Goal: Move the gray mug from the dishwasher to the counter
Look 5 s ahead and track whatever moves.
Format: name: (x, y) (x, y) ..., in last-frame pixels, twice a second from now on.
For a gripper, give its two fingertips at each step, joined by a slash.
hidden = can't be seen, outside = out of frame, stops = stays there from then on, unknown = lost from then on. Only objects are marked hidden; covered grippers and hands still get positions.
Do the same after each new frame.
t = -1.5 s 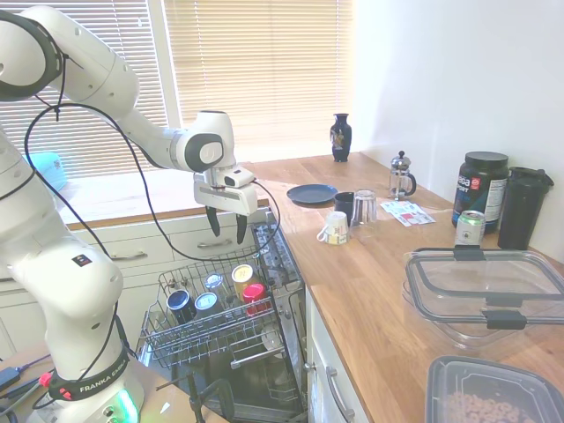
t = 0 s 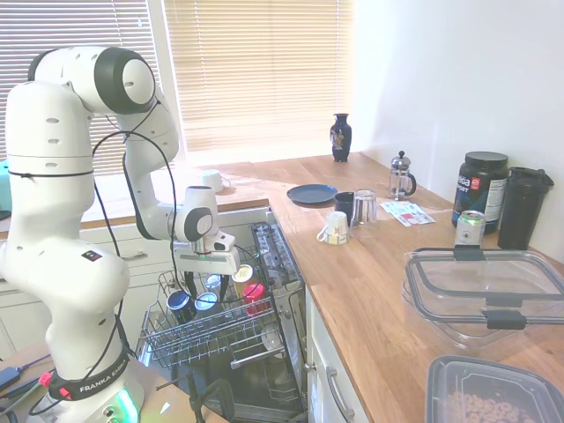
gray mug: (209, 310) (209, 310) (209, 310) (209, 310) (209, 310) (209, 309) (210, 301) (209, 252) (236, 202) (269, 194) (291, 209)
gripper: (221, 298)/(196, 296) (212, 317)/(186, 317) (214, 323)/(189, 325) (217, 318)/(193, 321) (220, 320)/(198, 322) (210, 318)/(202, 318) (207, 314)/(206, 314) (201, 262)/(200, 262) (229, 204)/(228, 204) (274, 196)/(272, 196) (288, 218)/(287, 217)

